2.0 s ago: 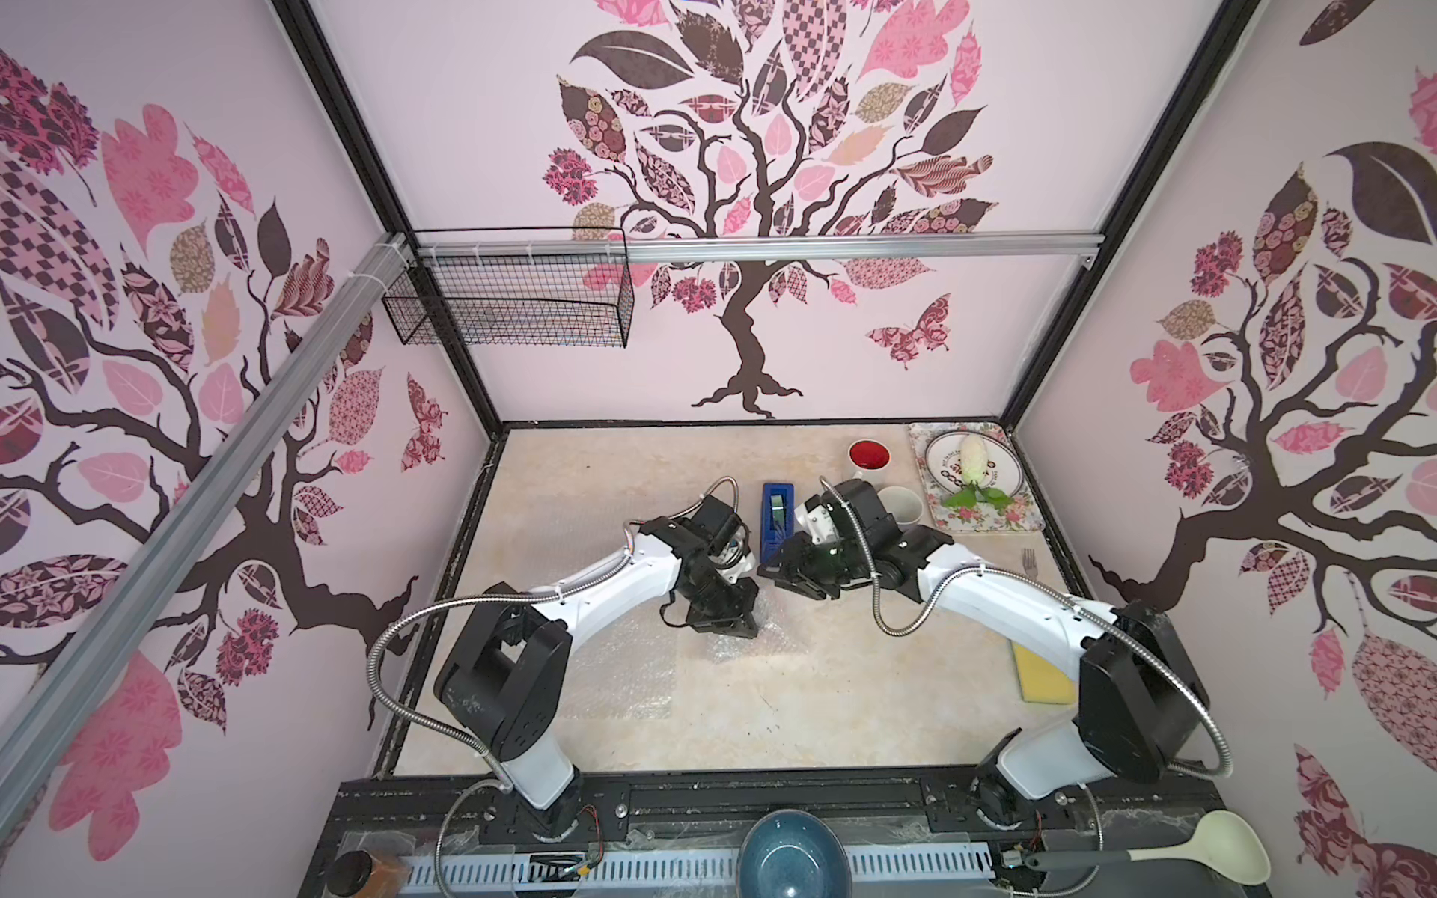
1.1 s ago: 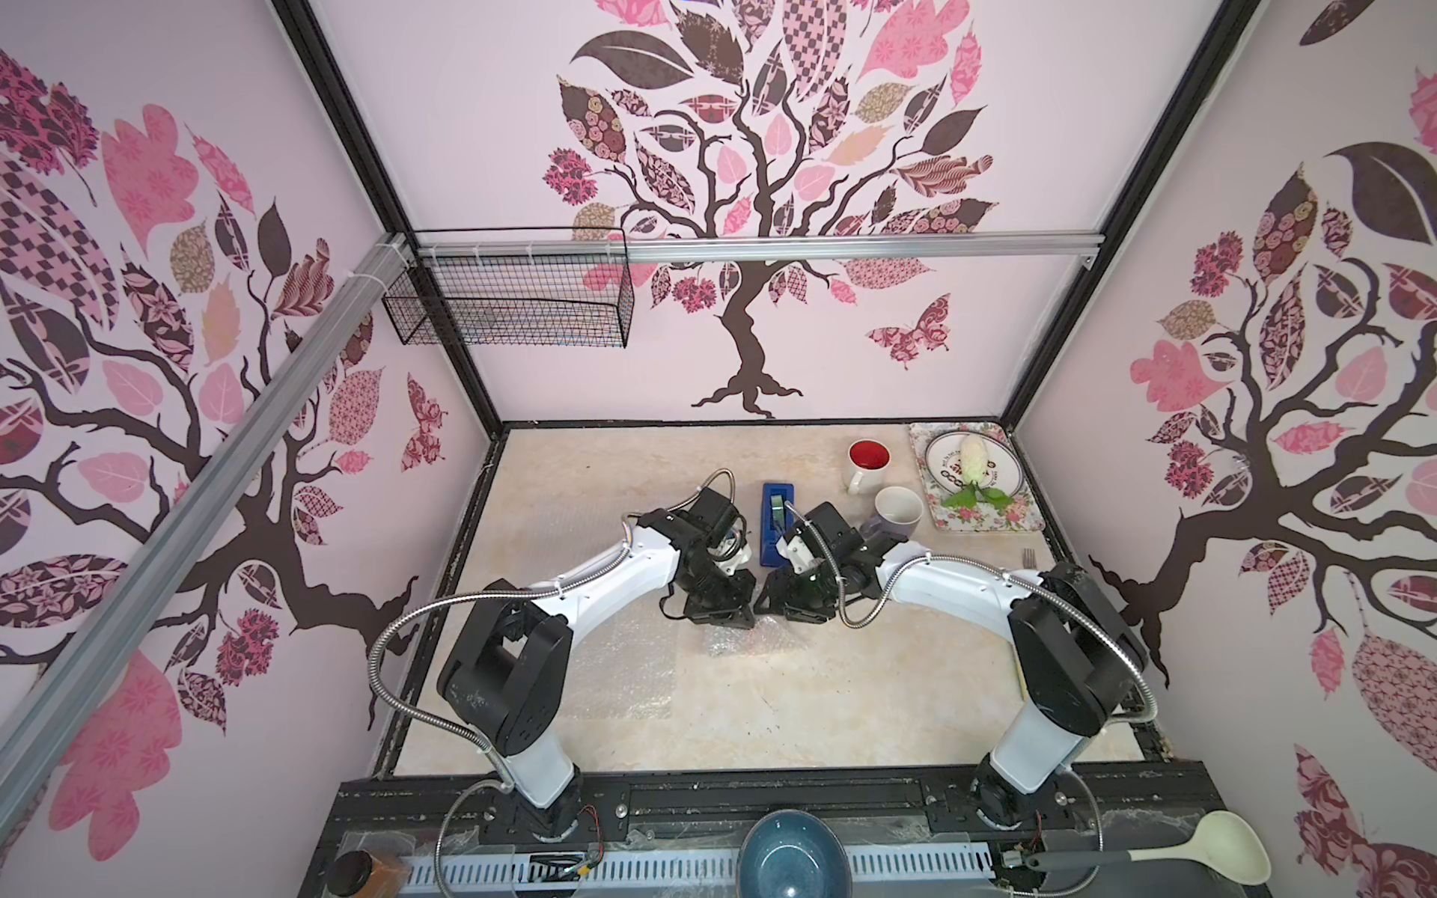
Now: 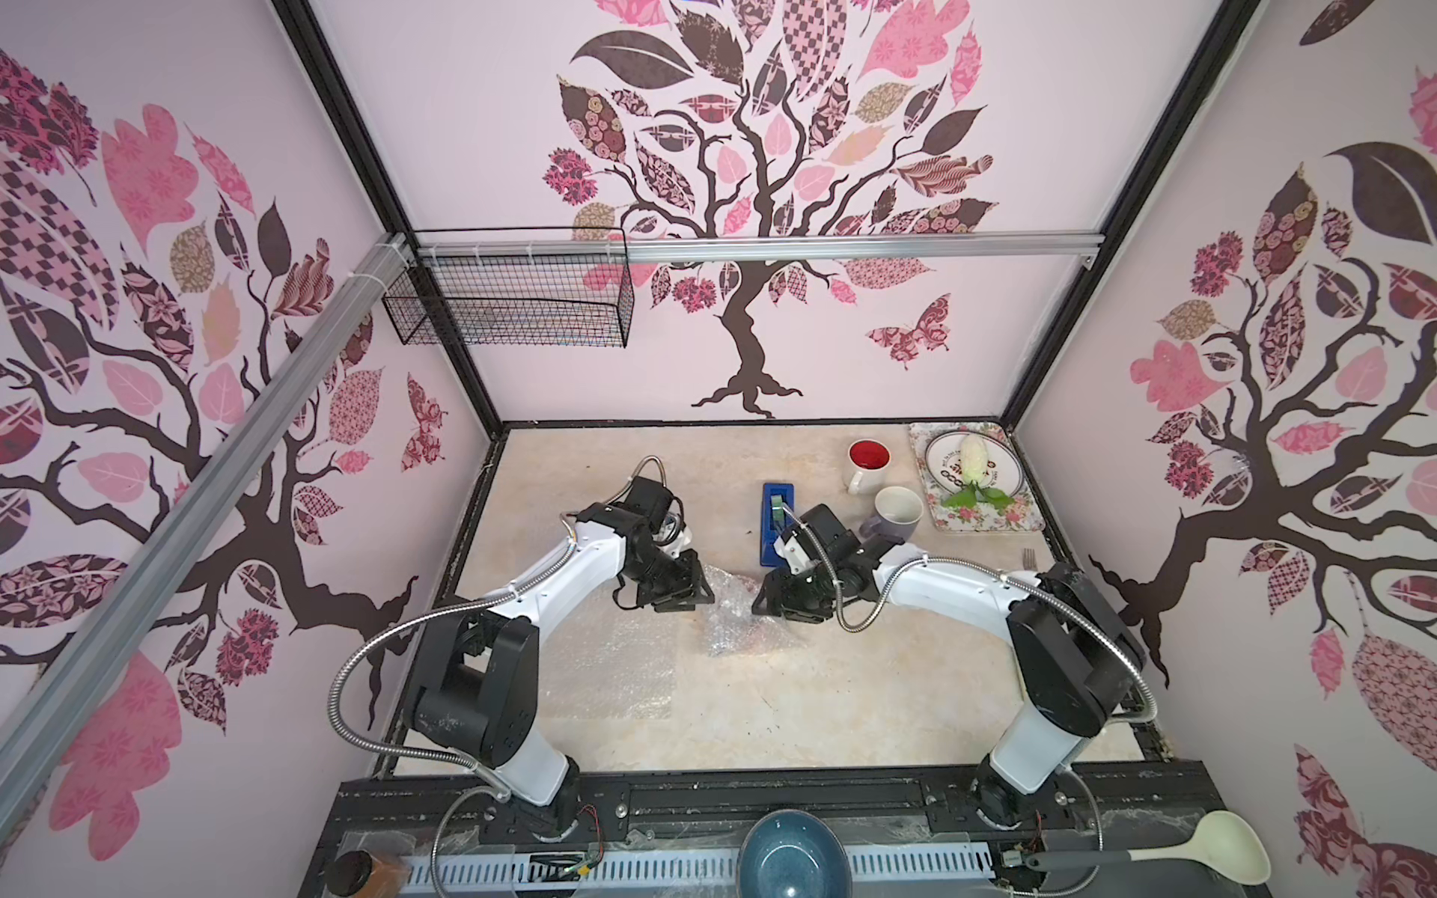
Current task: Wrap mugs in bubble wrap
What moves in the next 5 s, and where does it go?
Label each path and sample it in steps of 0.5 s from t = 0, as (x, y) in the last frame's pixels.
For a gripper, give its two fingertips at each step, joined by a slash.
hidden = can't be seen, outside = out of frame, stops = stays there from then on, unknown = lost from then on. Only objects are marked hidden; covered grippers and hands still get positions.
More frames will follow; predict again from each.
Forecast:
bubble-wrapped pink mug: (743, 615) (739, 616) (721, 617) (713, 619) stops
robot's left gripper: (695, 606)/(712, 600) (711, 617)/(715, 616) (687, 604)/(689, 604) (675, 609)/(677, 609) stops
robot's right gripper: (752, 608)/(776, 611) (749, 610)/(772, 613) (798, 515)/(825, 529) (777, 500)/(791, 508) (777, 516)/(789, 523) (772, 517)/(780, 524) (771, 521)/(772, 523) (767, 483)/(767, 483) (766, 463)/(766, 463) (775, 476)/(775, 476) (775, 540)/(775, 540)

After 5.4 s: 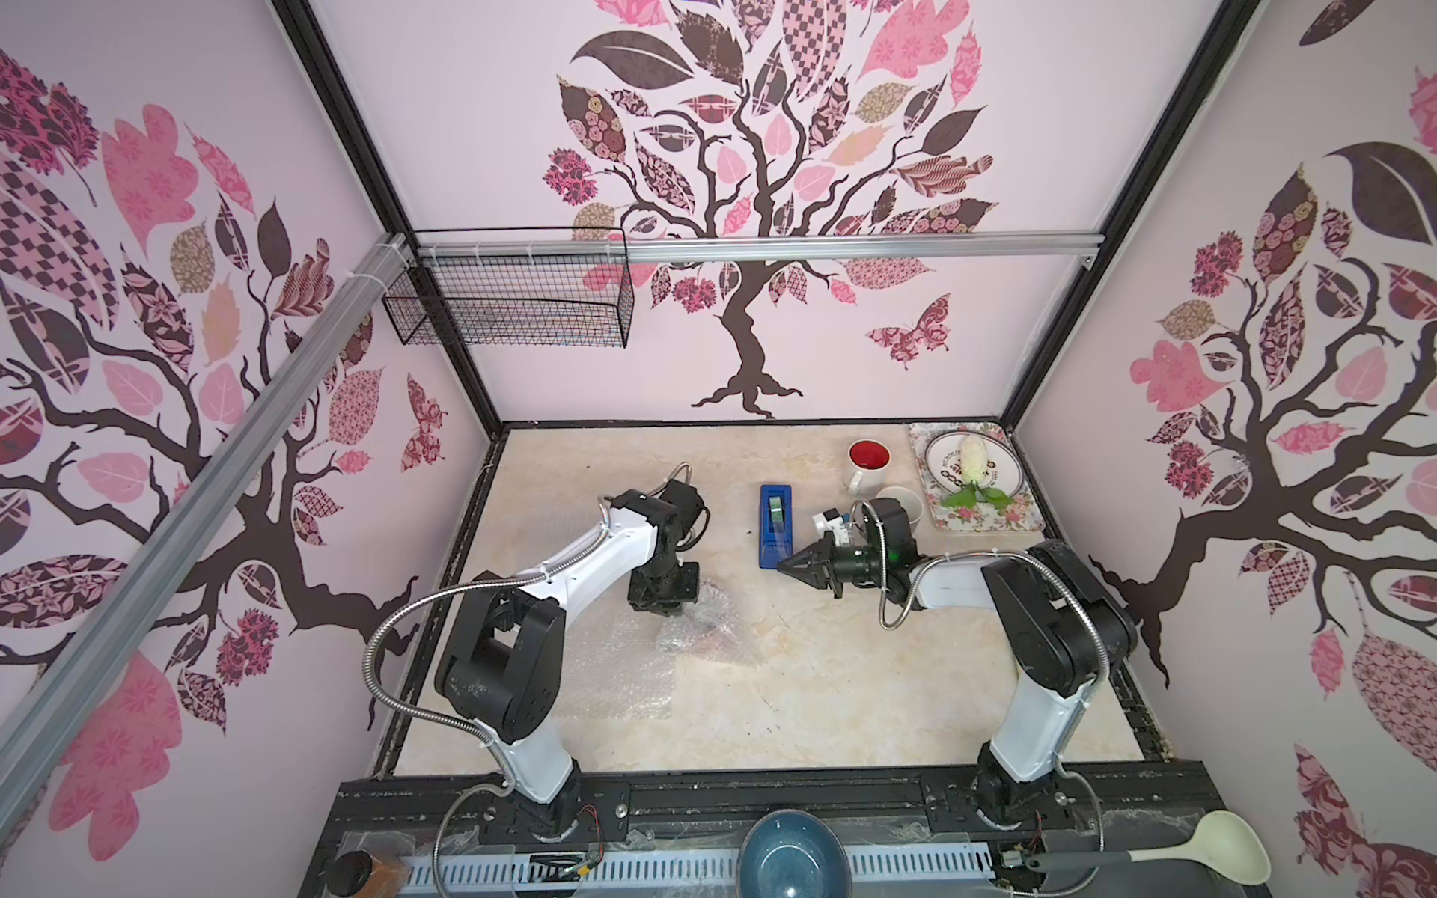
robot's left gripper: (674, 613)/(675, 613) (674, 613)/(675, 613) (673, 613)/(675, 613) (674, 613)/(676, 613) (674, 612)/(676, 612) (674, 613)/(676, 613) (675, 613)/(677, 613) (678, 614)/(680, 614) (680, 613)/(683, 613) (668, 593)/(689, 589) (696, 582)/(698, 581)
robot's right gripper: (777, 566)/(777, 566) (771, 577)/(771, 578) (770, 570)/(770, 570) (779, 579)/(779, 579) (741, 569)/(741, 569) (707, 590)/(707, 591) (703, 611)/(703, 611) stops

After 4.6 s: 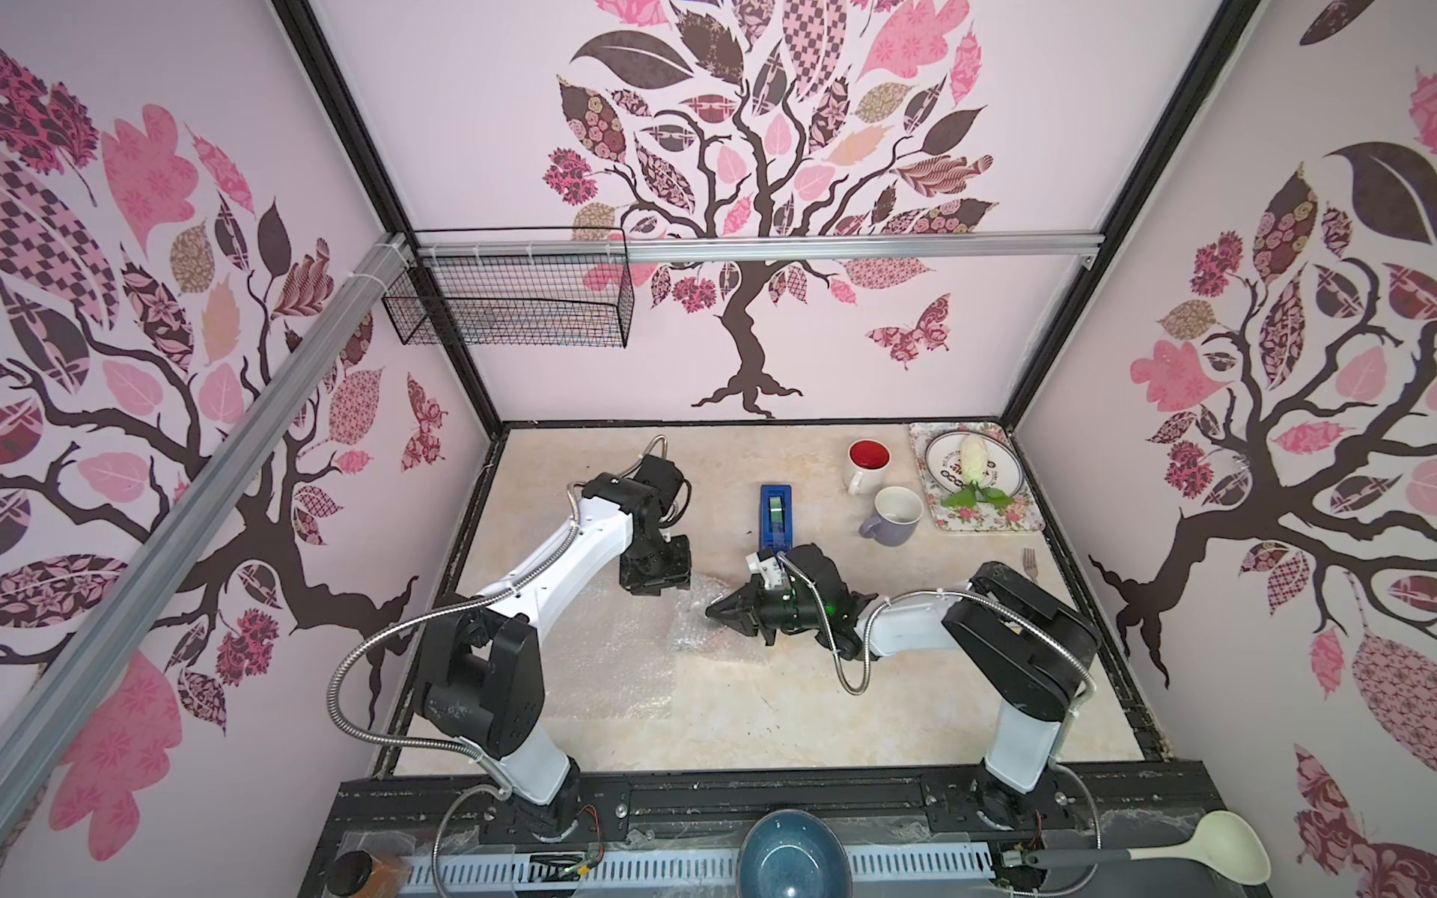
robot's left gripper: (660, 591)/(687, 586) (702, 591)/(703, 591) (713, 614)/(714, 614) (716, 618)/(717, 618) (710, 610)/(711, 610) (714, 597)/(715, 597) (720, 586)/(721, 586) (719, 586)/(720, 586) (724, 571)/(725, 570) (721, 589)/(722, 588) (718, 594)/(721, 594)

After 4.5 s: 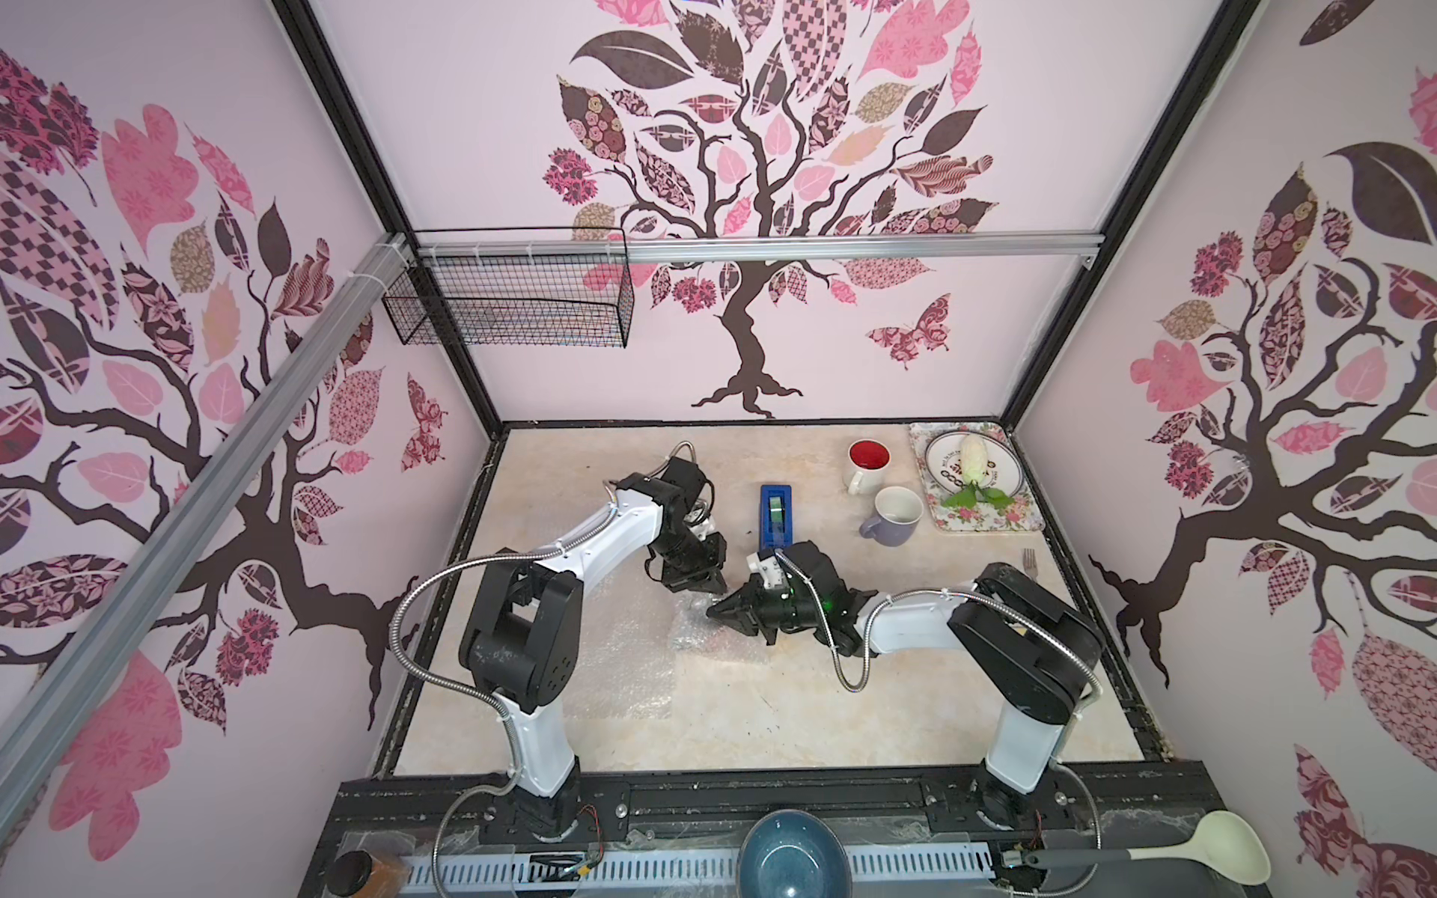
robot's left gripper: (721, 590)/(722, 590) (716, 593)/(721, 591) (701, 572)/(702, 572) (719, 616)/(720, 615) (715, 644)/(716, 644) (708, 645)/(709, 645) (709, 645)/(711, 644) (709, 642)/(710, 642) (715, 624)/(716, 624) (705, 610)/(706, 609) (705, 603)/(706, 602)
robot's right gripper: (707, 611)/(708, 611) (707, 611)/(707, 611) (708, 611)/(708, 611) (707, 611)/(707, 611) (706, 612)/(706, 612) (701, 605)/(706, 612) (699, 594)/(713, 611) (710, 588)/(736, 616) (712, 570)/(742, 604) (711, 568)/(744, 603) (724, 557)/(741, 575)

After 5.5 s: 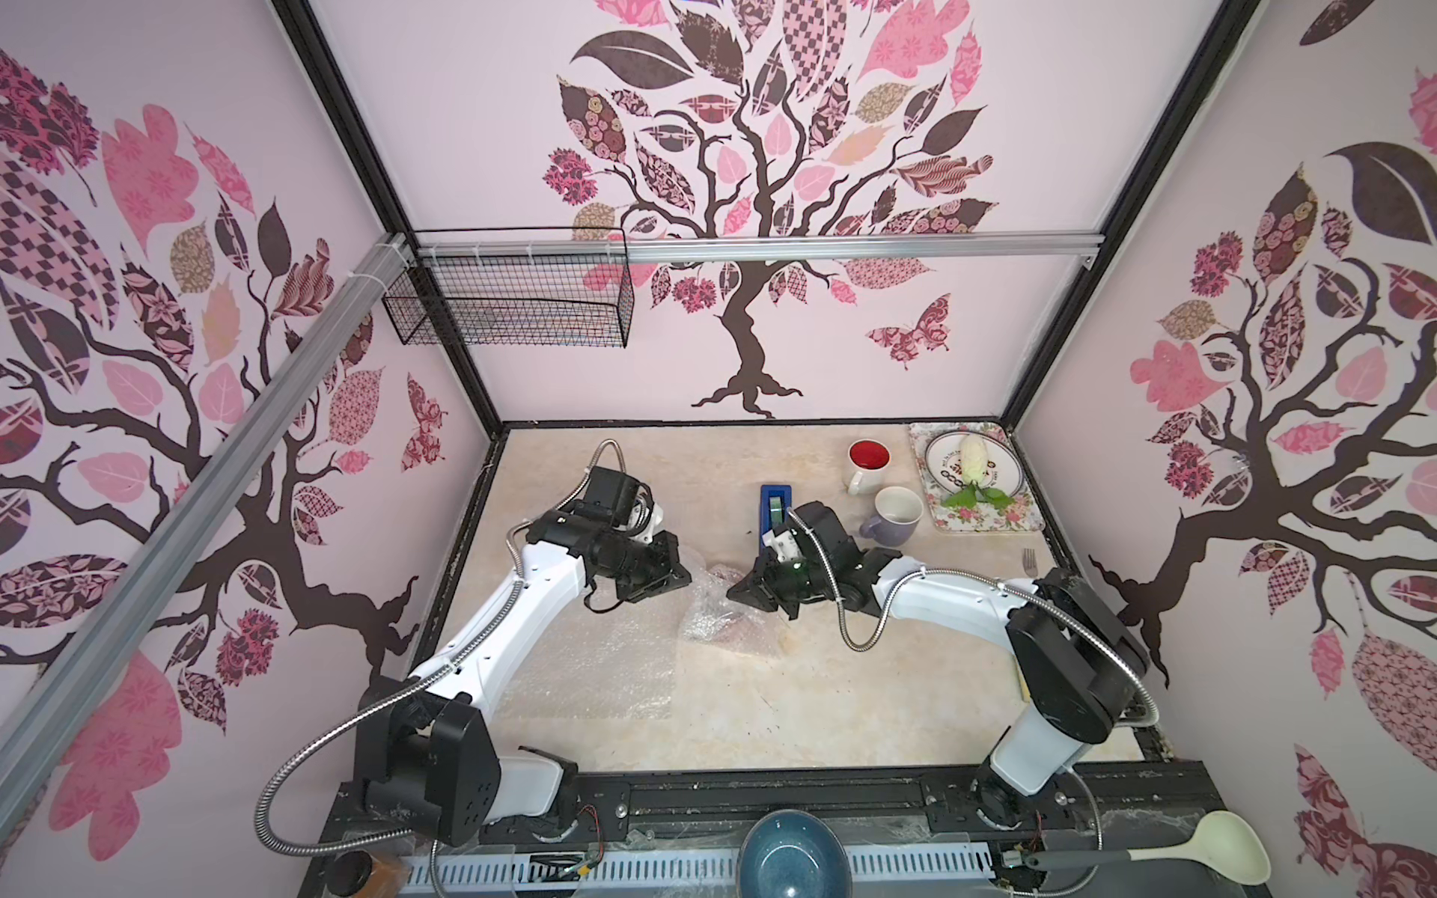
bubble-wrapped pink mug: (727, 608) (727, 606) (729, 607) (732, 608) (736, 608) (735, 610) (733, 598) (731, 583) (723, 530) (716, 496) (713, 493)
robot's left gripper: (688, 580)/(688, 579) (683, 574)/(684, 574) (681, 580)/(683, 579) (679, 577)/(680, 576) (680, 583)/(684, 581) (687, 594)/(695, 589) (697, 598)/(705, 593) (705, 583)/(711, 578) (693, 497)/(699, 493) (686, 474)/(693, 466) (643, 450)/(656, 430)
robot's right gripper: (727, 592)/(727, 592) (728, 604)/(729, 604) (729, 588)/(734, 590) (729, 612)/(730, 613) (727, 613)/(732, 615) (757, 549)/(780, 562) (757, 595)/(778, 606) (741, 595)/(752, 603) (728, 515)/(735, 518) (719, 481)/(740, 485) (721, 435)/(758, 445)

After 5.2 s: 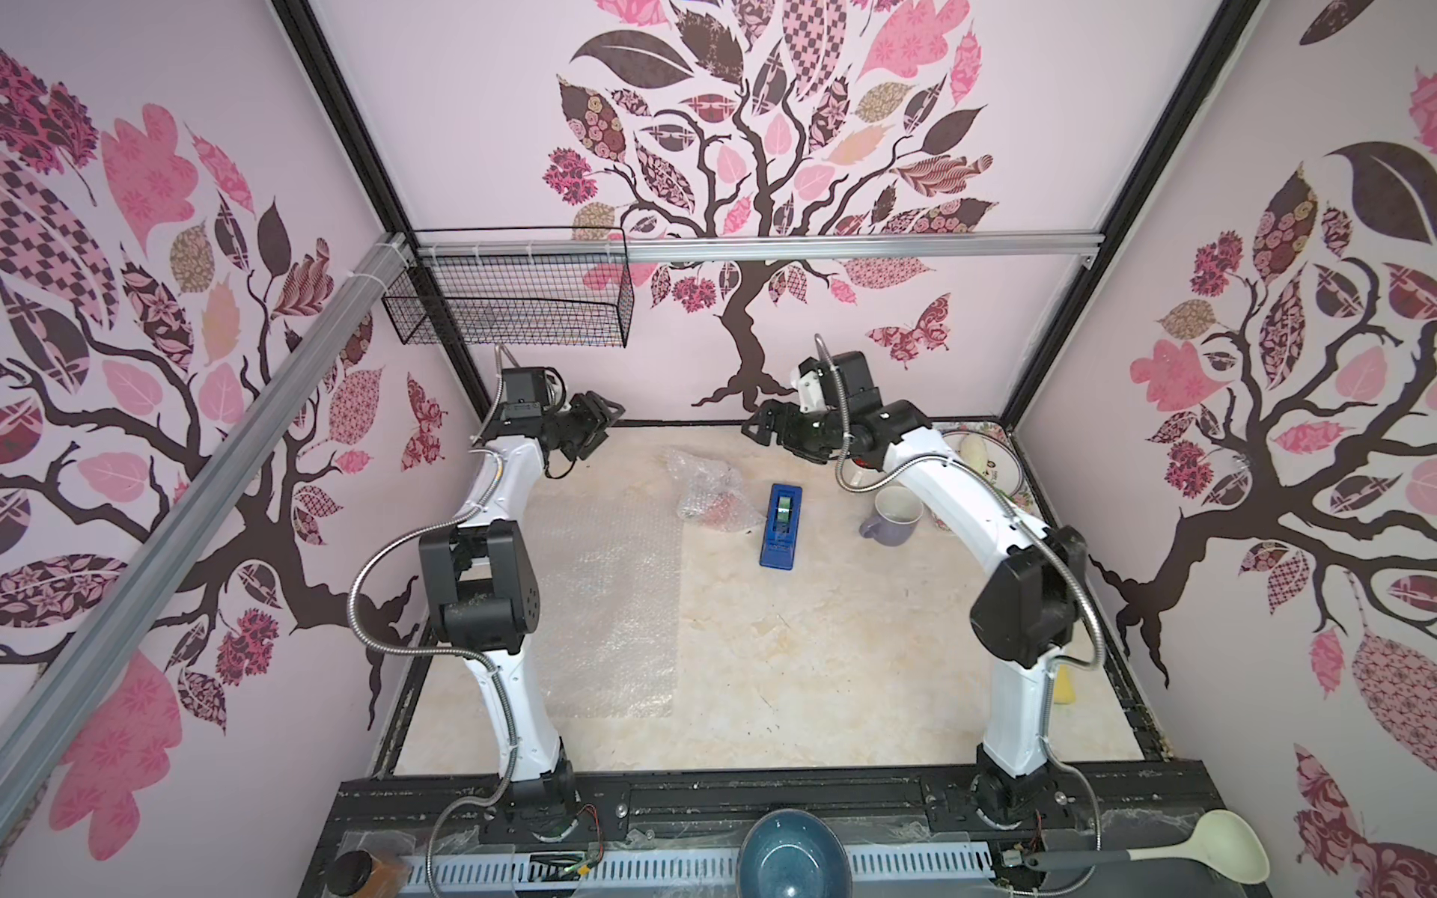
robot's left gripper: (605, 431)/(620, 408) (633, 589)/(657, 578) (656, 604)/(669, 602) (647, 571)/(648, 571) (620, 556)/(621, 556) (618, 559)/(619, 558) (622, 563)/(623, 563) (610, 570)/(616, 565) (567, 572)/(586, 557) (578, 607)/(596, 588) (609, 657)/(622, 643)
robot's right gripper: (742, 428)/(781, 439) (782, 572)/(820, 584) (772, 569)/(807, 582) (743, 571)/(774, 585) (726, 566)/(753, 576) (690, 652)/(712, 645) (659, 625)/(667, 623) (683, 650)/(683, 650) (675, 619)/(698, 619) (655, 610)/(675, 609) (662, 617)/(663, 617)

